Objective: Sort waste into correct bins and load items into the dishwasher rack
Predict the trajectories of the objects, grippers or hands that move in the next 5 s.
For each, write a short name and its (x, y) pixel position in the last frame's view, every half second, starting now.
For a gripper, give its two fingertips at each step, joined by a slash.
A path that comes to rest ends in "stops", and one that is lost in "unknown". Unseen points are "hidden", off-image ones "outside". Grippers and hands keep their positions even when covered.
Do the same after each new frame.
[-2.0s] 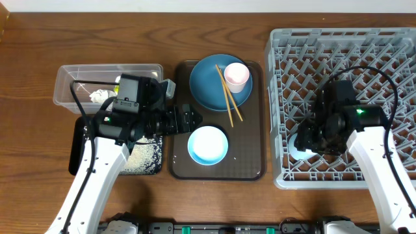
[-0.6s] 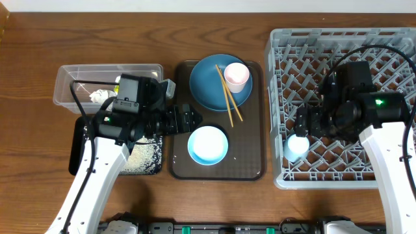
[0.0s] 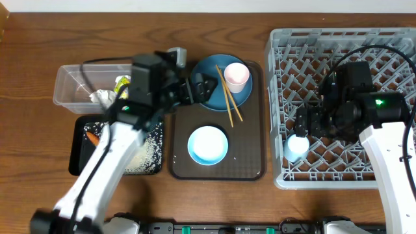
pink cup: (237, 77) (237, 77) (237, 77) (236, 82) (228, 68) (218, 67) (220, 77) (229, 87) (239, 97) stops
robot's left gripper: (195, 83)/(219, 79) (215, 76)/(233, 70) (218, 80)/(233, 75) (223, 82)/(226, 81) (220, 78)/(220, 78) (198, 58)/(199, 58) (218, 86)/(218, 86) (223, 91)/(223, 90) (229, 95)/(229, 95) stops
robot's right gripper: (295, 127)/(330, 130) (295, 129)/(330, 133) (295, 133)/(331, 136) (295, 133)/(331, 137) (295, 134)/(331, 137) (287, 135)/(319, 136) (258, 131)/(268, 113) (258, 121)/(261, 99) (244, 118)/(245, 93) (242, 111)/(243, 98) (242, 109)/(244, 96)

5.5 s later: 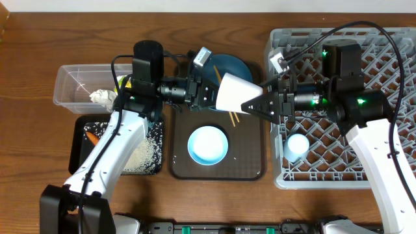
pink cup: (239, 94) (237, 94) (239, 92) (271, 100) (311, 112) (334, 122) (344, 131) (344, 136) (344, 138) (344, 139) (343, 142)
robot's left gripper: (233, 99)/(233, 99) (239, 106)/(240, 105) (220, 92)/(221, 91) (215, 90)/(216, 88) (212, 88)/(213, 85) stops
robot's right gripper: (242, 105)/(245, 95) (241, 104)/(245, 93) (242, 103)/(248, 94) (249, 100)/(257, 94) (306, 109)/(325, 112) (335, 128)/(359, 135) (334, 134)/(357, 141) (335, 138)/(358, 147) stops

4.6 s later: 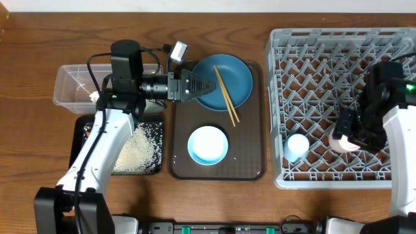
pink cup: (344, 140) (343, 142) (342, 145) (336, 147) (332, 146) stops
robot's left gripper: (211, 89)/(214, 85) (211, 89)/(214, 85) (211, 89)/(214, 85) (211, 89)/(214, 85) (211, 89)/(214, 85) (211, 89)/(214, 85) (210, 86)/(214, 83) (200, 93)/(204, 83) (188, 113)/(196, 100) (169, 115)/(184, 102) (122, 99)/(148, 88)
robot's right gripper: (336, 138)/(358, 146) (334, 141)/(355, 149) (333, 144)/(354, 152) (328, 142)/(359, 154) (317, 124)/(351, 133) (298, 119)/(317, 123) (293, 126)/(311, 128) (270, 134)/(287, 130) (238, 136)/(254, 128) (211, 148)/(227, 136) (191, 148)/(207, 138)

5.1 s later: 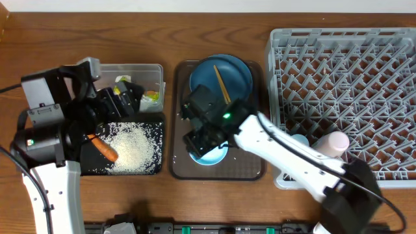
light blue bowl: (208, 146) (208, 146) (208, 146) (208, 146) (208, 146) (208, 146) (208, 146) (208, 146) (208, 146) hidden (192, 131)
robot's left gripper: (112, 101)/(140, 89) (98, 108)/(129, 94) stops
robot's right gripper: (188, 150)/(203, 139) (180, 162)/(191, 153) (184, 158)/(194, 151) (184, 157)/(194, 150) (184, 157)/(194, 150) (186, 158)/(195, 152) (187, 157)/(193, 153) (189, 157)/(194, 154) (191, 155)/(192, 155) (190, 157)/(190, 157) (183, 154)/(183, 154)

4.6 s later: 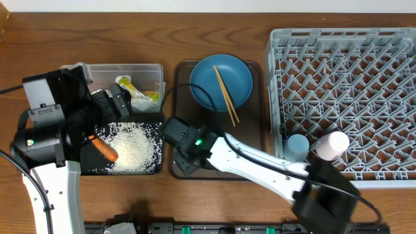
light blue bowl: hidden (192, 131) (260, 70) (289, 42) (288, 44) (286, 51) (285, 56) (291, 57) (293, 60) (307, 65) (312, 77)
robot's right gripper: (189, 158)/(189, 158) (187, 148)/(187, 148) (255, 79)/(255, 79) (293, 51)/(293, 51) (291, 54)/(291, 54) (291, 61)/(291, 61) (291, 66)/(291, 66) (296, 64)/(296, 64) (298, 70)/(298, 70) (311, 76)/(311, 76) (324, 83)/(326, 84)

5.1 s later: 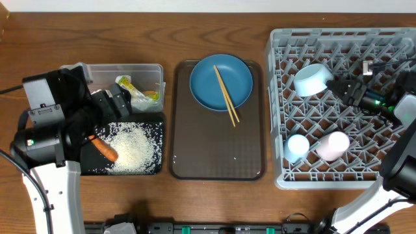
pink cup: (332, 146) (338, 151) (340, 153) (340, 153) (340, 153) (340, 153) (340, 153) (340, 153) (338, 150) stops
light blue bowl: (313, 80) (315, 85) (317, 87) (318, 90) (320, 94) (320, 94) hidden (322, 92) (323, 89) stops
light blue cup: (296, 148) (302, 154) (304, 157) (304, 157) (304, 157) (304, 157) (304, 157) (304, 157) (302, 152) stops
robot's right gripper: (327, 84)/(330, 86) (335, 84)/(341, 89) (319, 70)/(320, 70) (313, 85)/(314, 85) (320, 88)/(324, 88) (294, 96)/(309, 93) (278, 118)/(291, 115) (278, 123)/(286, 121) (280, 115)/(282, 114) (280, 112)/(282, 112) (269, 113)/(290, 110)

